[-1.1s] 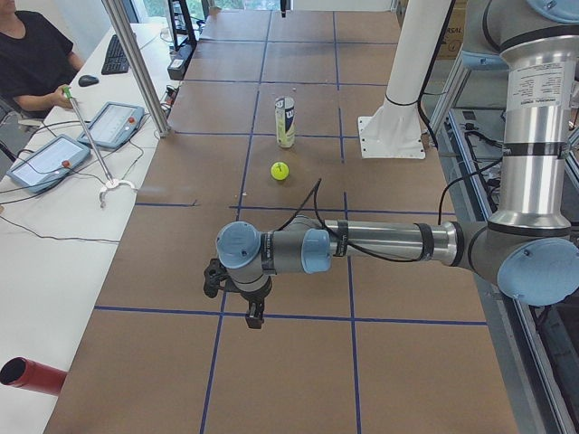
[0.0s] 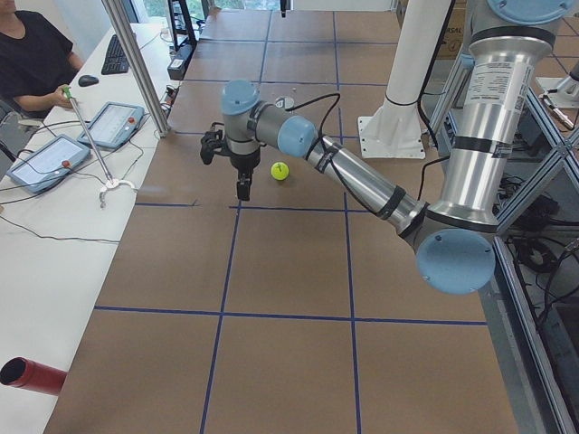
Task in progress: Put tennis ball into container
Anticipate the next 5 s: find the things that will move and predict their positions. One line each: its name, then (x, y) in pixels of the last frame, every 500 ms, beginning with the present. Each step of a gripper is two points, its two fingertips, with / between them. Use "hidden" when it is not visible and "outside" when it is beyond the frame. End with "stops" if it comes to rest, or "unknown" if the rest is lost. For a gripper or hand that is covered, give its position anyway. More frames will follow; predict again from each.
yellow tennis ball: (280, 171) (280, 171) (280, 171) (280, 171) (280, 171) (280, 171) (280, 171) (278, 168) (277, 163) (277, 142) (278, 112)
black robot gripper: (242, 201)/(245, 194) (253, 184)/(255, 178) (263, 167)/(265, 162) (271, 172)/(273, 166) (279, 176)/(280, 169) (279, 178)/(280, 171) (279, 180)/(280, 173) (277, 177)/(279, 170) (274, 171)/(277, 165) (274, 150)/(277, 144) (276, 120)/(278, 114)

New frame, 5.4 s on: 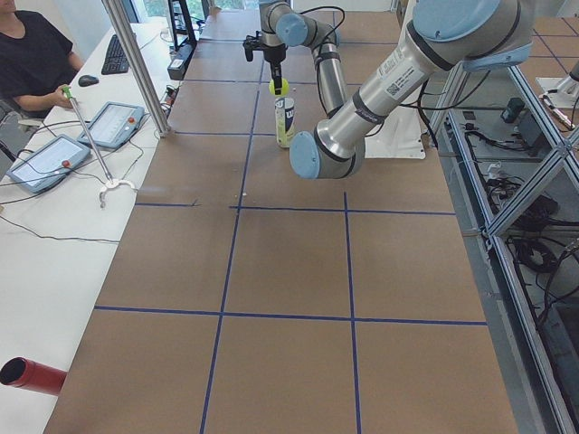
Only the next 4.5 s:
yellow tennis ball: (279, 87) (281, 95) (283, 103) stops
black robot gripper: (278, 94)/(279, 89) (278, 98)/(279, 92) (278, 101)/(279, 96) (279, 102)/(280, 97) (269, 119)/(269, 114) (239, 167)/(237, 161) (209, 215)/(205, 208) (221, 303)/(222, 294) (232, 327)/(234, 317) (240, 330)/(242, 320)

